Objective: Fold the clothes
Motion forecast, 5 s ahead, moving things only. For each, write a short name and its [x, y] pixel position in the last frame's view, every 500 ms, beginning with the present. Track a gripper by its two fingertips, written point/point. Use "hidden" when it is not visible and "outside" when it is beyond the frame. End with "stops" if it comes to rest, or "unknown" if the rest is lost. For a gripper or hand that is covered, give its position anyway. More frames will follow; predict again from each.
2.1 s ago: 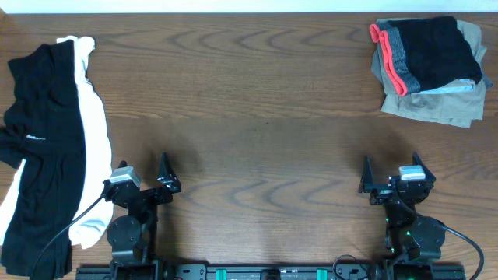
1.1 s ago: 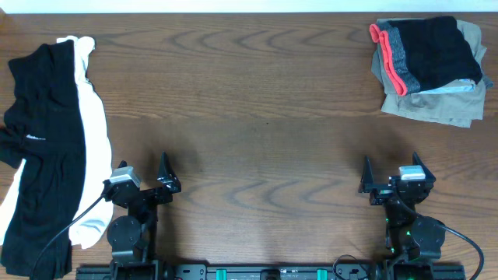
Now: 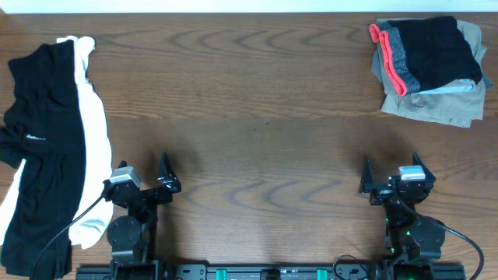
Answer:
robot's left gripper: [125, 164]/[164, 157] [125, 164]/[164, 157] [125, 164]/[164, 157] [125, 164]/[164, 157] [121, 161]/[161, 153] [111, 132]/[156, 122] [109, 88]/[154, 81] [75, 101]/[107, 85] [80, 117]/[107, 103] [86, 122]/[110, 109] [88, 121]/[103, 112]
robot's right gripper: [366, 156]/[411, 153] [369, 153]/[414, 151] [370, 152]/[416, 150] [370, 151]/[417, 149] [371, 145]/[417, 142] [361, 94]/[405, 83] [339, 70]/[371, 63] [336, 71]/[364, 62] [336, 76]/[363, 70] [337, 78]/[364, 72] [338, 80]/[366, 74]

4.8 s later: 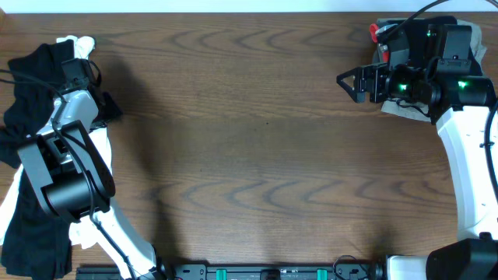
white t-shirt: [68, 151] [68, 151] [76, 143] [79, 45] [43, 102] [96, 74] [191, 71] [202, 57] [201, 51] [201, 49] [202, 47]
black garment: [42, 159] [42, 159] [50, 154] [105, 86] [102, 110] stops
robot's left gripper: [88, 121]/[107, 110] [91, 117]/[92, 117] [73, 89]/[73, 89] outside outside outside outside outside outside outside outside
robot's right gripper: [338, 79]/[365, 73] [338, 80]/[366, 74] [338, 80]/[366, 74] [338, 83]/[366, 78] [338, 84]/[366, 78] [339, 83]/[367, 78] [344, 81]/[373, 77] [289, 80]/[312, 72] [227, 89]/[245, 81] [216, 87]/[238, 84] [205, 84]/[221, 81]

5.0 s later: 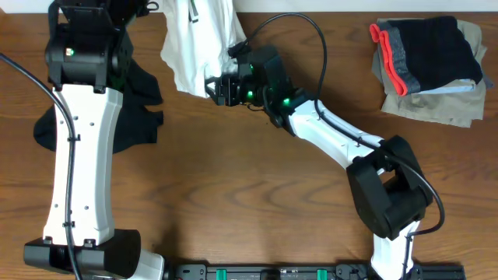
white t-shirt: [202, 47] [211, 56] [217, 66] [263, 91] [300, 110] [303, 116] [282, 117] [270, 119] stops
robot's left gripper: outside outside [124, 12]/[124, 11] [144, 37]/[148, 36] [153, 39]/[164, 38] [149, 47]/[160, 47] [110, 46]/[121, 44] [124, 39]/[135, 38] [146, 41]/[156, 40] [155, 48]/[165, 47] [155, 46]/[165, 46]
robot's right gripper: [205, 84]/[221, 81] [239, 82]/[239, 82] [292, 62]/[292, 62] [312, 61]/[312, 61] [352, 55]/[352, 55] [294, 59]/[294, 59] [228, 95]/[232, 93] [259, 97]/[287, 87] [287, 105]/[308, 100] [294, 108]/[303, 106] [282, 103]/[282, 103]

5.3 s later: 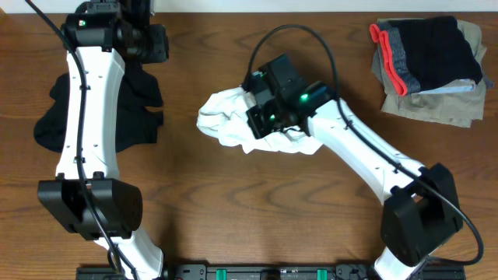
white t-shirt: [268, 120] [268, 121] [268, 121] [268, 120] [268, 120] [268, 117] [268, 115] [263, 112] [249, 103] [234, 95] [226, 91]
robot's left gripper: [155, 46]/[165, 46] [170, 58]/[180, 58] [218, 119]/[227, 122] [271, 150]/[280, 165] [267, 148]/[275, 163] [266, 143]/[271, 151] [253, 130]/[254, 131] [216, 86]/[217, 86] outside outside outside
robot's right gripper: [248, 125]/[249, 124] [259, 102]/[284, 94] [326, 68]/[354, 69] [329, 68]/[357, 69] [331, 69]/[360, 71] [331, 68]/[360, 70] [331, 69]/[360, 71] [327, 85]/[355, 88] [302, 100]/[329, 96] [274, 100]/[299, 91] [224, 99]/[244, 89]

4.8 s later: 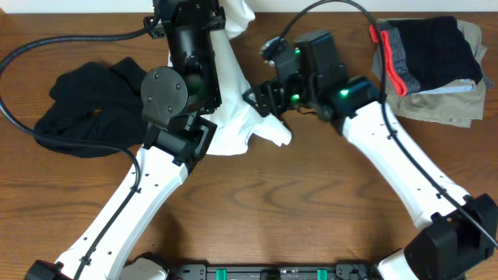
white t-shirt: [227, 93] [223, 88] [226, 89] [211, 97] [206, 97] [210, 89] [224, 72] [230, 78] [246, 86] [261, 116] [265, 121]
robot's left gripper: outside outside outside outside outside outside [161, 35]/[162, 35] [172, 24]/[173, 24] [136, 54]/[137, 54] [191, 62]/[192, 62] [214, 68]/[215, 68]
robot's right gripper: [242, 96]/[265, 84] [232, 96]/[247, 92] [266, 47]/[281, 44] [231, 91]/[249, 83] [204, 120]/[218, 110] [233, 90]/[233, 90] [267, 40]/[267, 40] [276, 60]/[276, 60] [317, 70]/[317, 70] [310, 70]/[310, 70] [288, 87]/[303, 85]

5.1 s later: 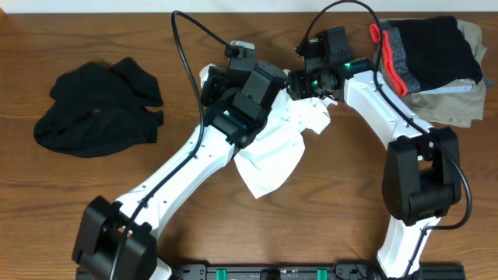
white t-shirt: [265, 122] [265, 122] [265, 122] [266, 122] [265, 118] [261, 111] [237, 87] [256, 80] [268, 62] [288, 102] [357, 125]
robot's left gripper: [213, 69]/[214, 69] [194, 61]/[195, 61] [185, 59]/[186, 59] [189, 60]/[190, 60] [189, 65]/[190, 65] [188, 65]/[189, 65] [138, 47]/[139, 46] [127, 32]/[128, 32] [95, 22]/[96, 22] [39, 36]/[41, 35] [119, 1]/[120, 0]
robot's right gripper: [285, 88]/[306, 84] [292, 102]/[320, 96] [252, 169]/[274, 152] [250, 201]/[267, 176] [262, 194]/[266, 187] [269, 182]/[269, 182] [316, 77]/[316, 77] [381, 27]/[381, 27] [431, 8]/[431, 8] [449, 1]/[449, 1] outside

